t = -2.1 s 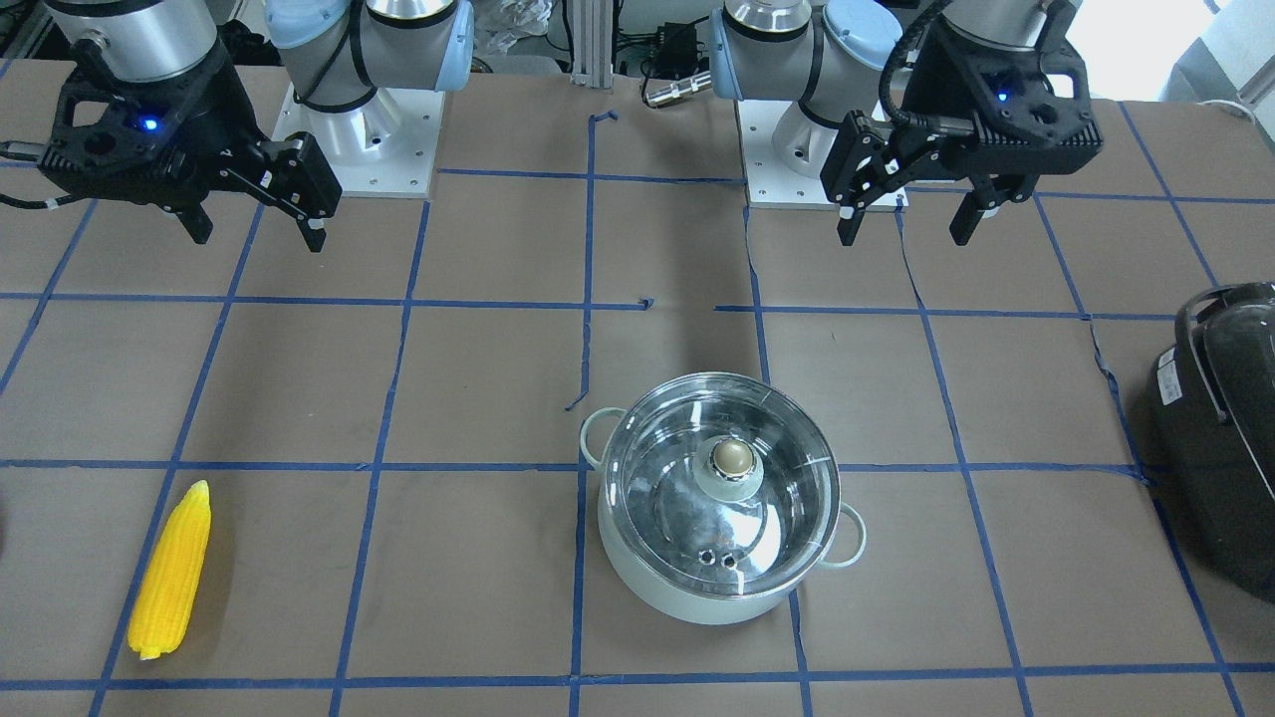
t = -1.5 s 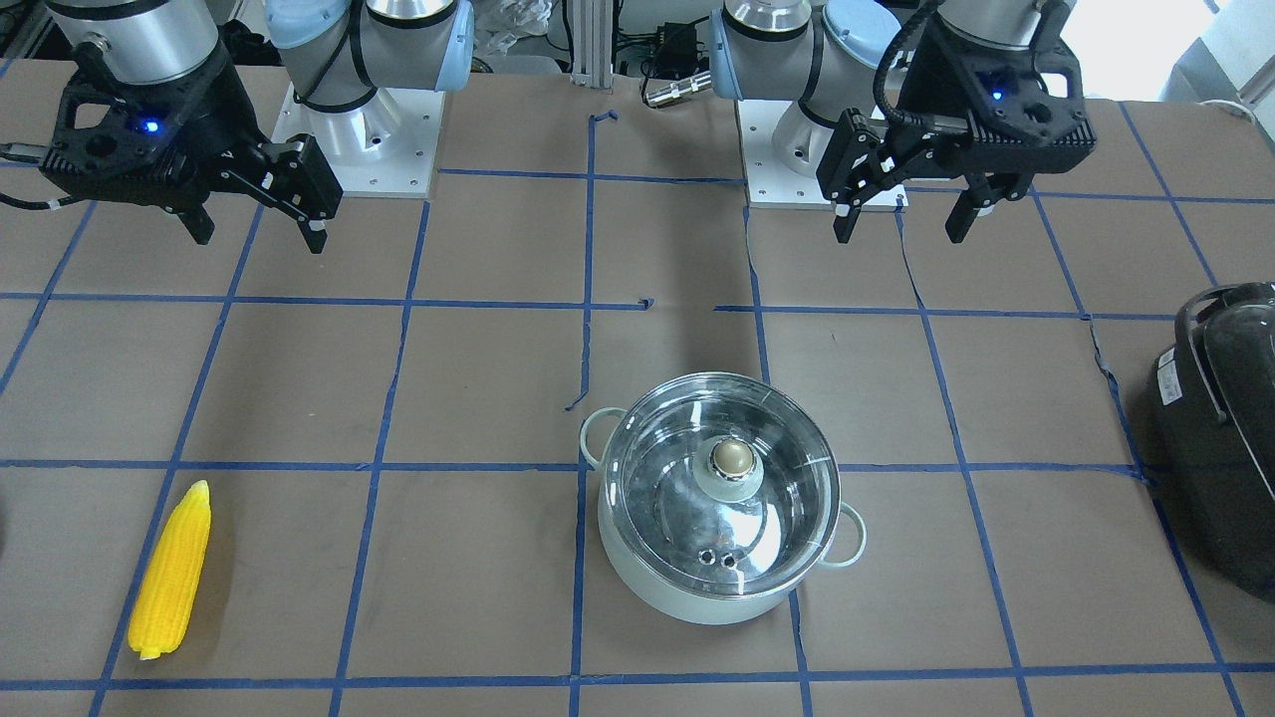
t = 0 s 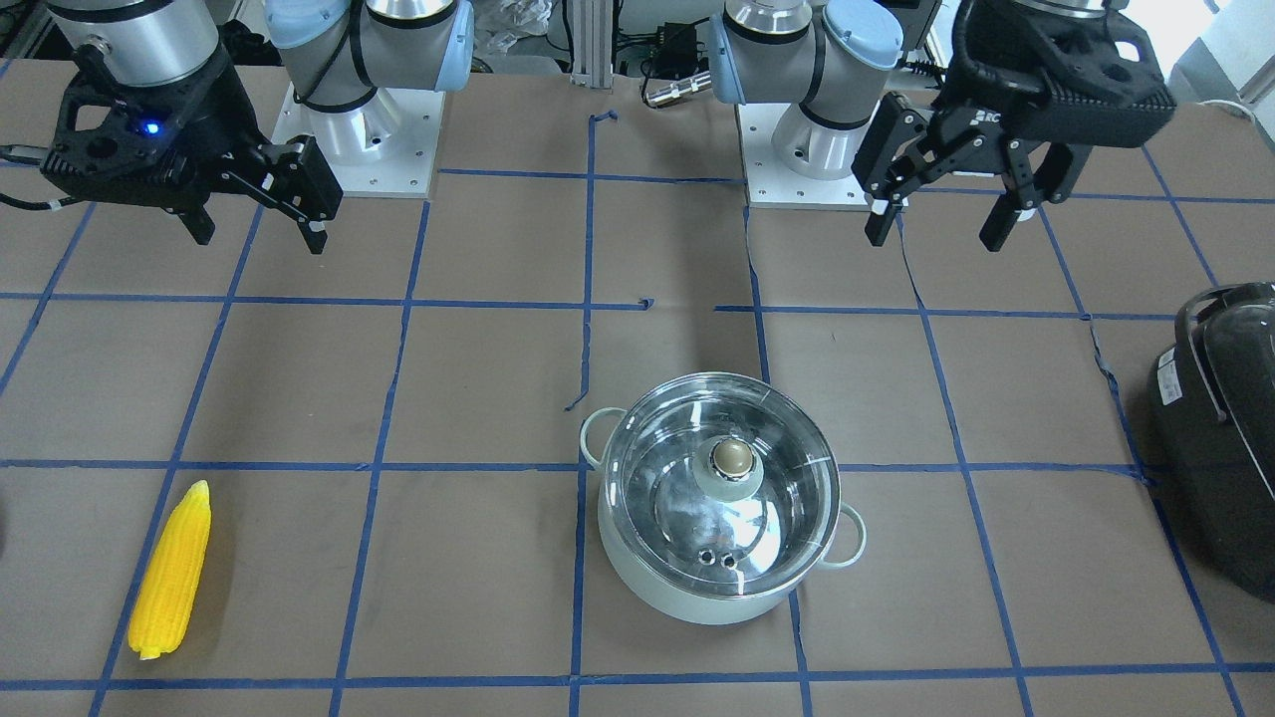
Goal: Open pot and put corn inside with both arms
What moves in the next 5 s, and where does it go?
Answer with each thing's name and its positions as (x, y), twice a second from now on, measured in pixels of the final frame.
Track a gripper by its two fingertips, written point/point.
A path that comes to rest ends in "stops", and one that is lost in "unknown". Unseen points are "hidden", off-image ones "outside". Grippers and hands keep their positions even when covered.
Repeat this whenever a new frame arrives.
robot's left gripper: (982, 246)/(877, 241) (998, 300)/(899, 299) (980, 291)/(876, 292) (958, 286)/(855, 285) (943, 294)/(842, 292) (936, 290)/(834, 287) (906, 309)/(809, 305) (853, 370)/(758, 371) (794, 445)/(703, 452) (778, 454)/(693, 464) (770, 459)/(694, 466)

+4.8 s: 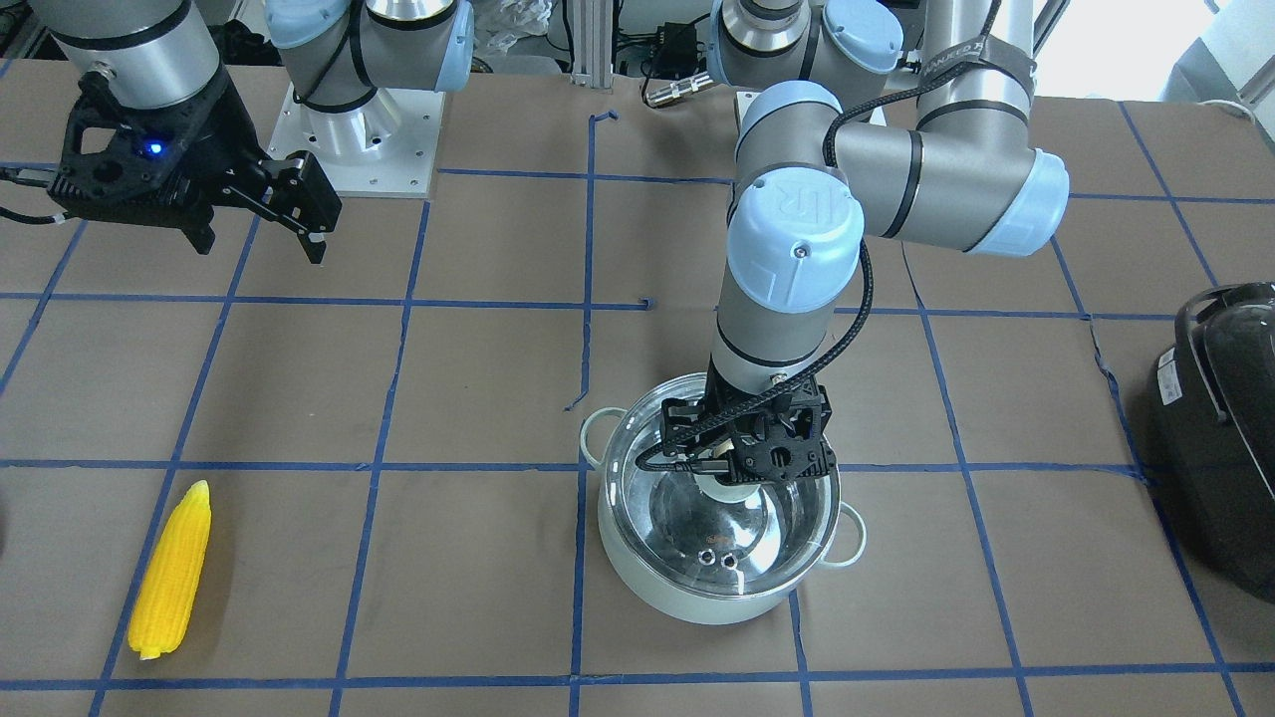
glass pot lid: (721, 480) (724, 478) (727, 476) (800, 472) (892, 467) (983, 461) (997, 463) (988, 467) (980, 471) stops
yellow corn cob: (171, 572) (171, 572) (171, 572) (171, 572) (171, 572) (171, 572) (166, 573) (160, 576) (206, 568) (378, 536) (595, 476)
robot's left gripper: (772, 453)/(694, 461) (758, 467)/(703, 473) (756, 465)/(709, 470) (815, 425)/(763, 429) (973, 389)/(923, 396) (1051, 428)/(1008, 435) (1018, 457)/(979, 461) (1012, 453)/(976, 456) (1015, 459)/(975, 463) (1043, 449)/(977, 457) (1065, 394)/(990, 404)
robot's right gripper: (315, 255)/(213, 246) (309, 267)/(207, 256) (282, 285)/(180, 272) (219, 345)/(115, 339) (194, 445)/(92, 443) (190, 534)/(95, 536) (213, 571)/(127, 574) (201, 573)/(155, 575) (197, 576)/(153, 575) (391, 539)/(350, 535) (615, 480)/(581, 478)

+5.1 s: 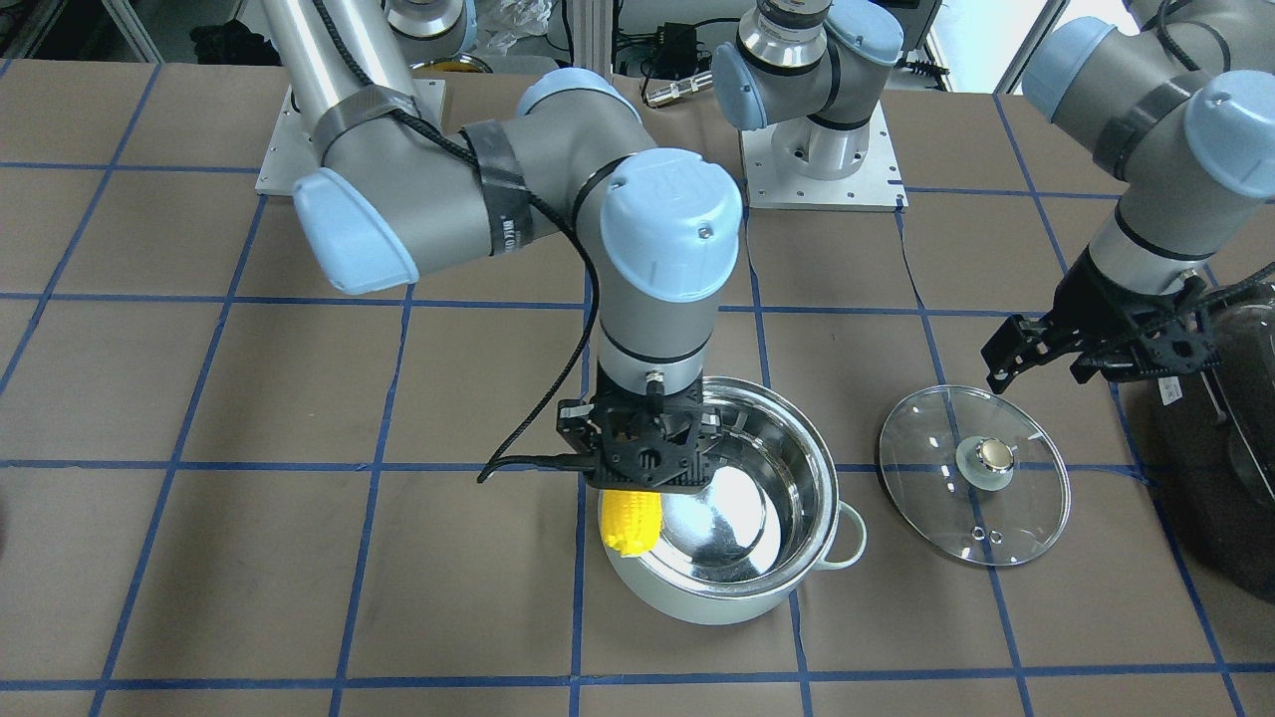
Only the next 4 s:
yellow corn cob: (635, 464) (680, 473) (720, 483) (711, 503) stops
robot's left gripper: (1069, 382)/(994, 392) (1103, 348)/(1023, 359) (1111, 340)/(1031, 354) (1104, 328)/(1023, 343) (1055, 293)/(971, 309) (951, 239)/(859, 249) (912, 235)/(816, 242) (920, 253)/(821, 261) (925, 255)/(826, 265)
robot's right gripper: (641, 470)/(608, 468) (718, 458)/(687, 460) (732, 471)/(696, 475) (757, 461)/(674, 470) (673, 456)/(580, 457) (468, 381)/(373, 374) (385, 296)/(291, 281) (352, 263)/(255, 250) (345, 259)/(247, 246)

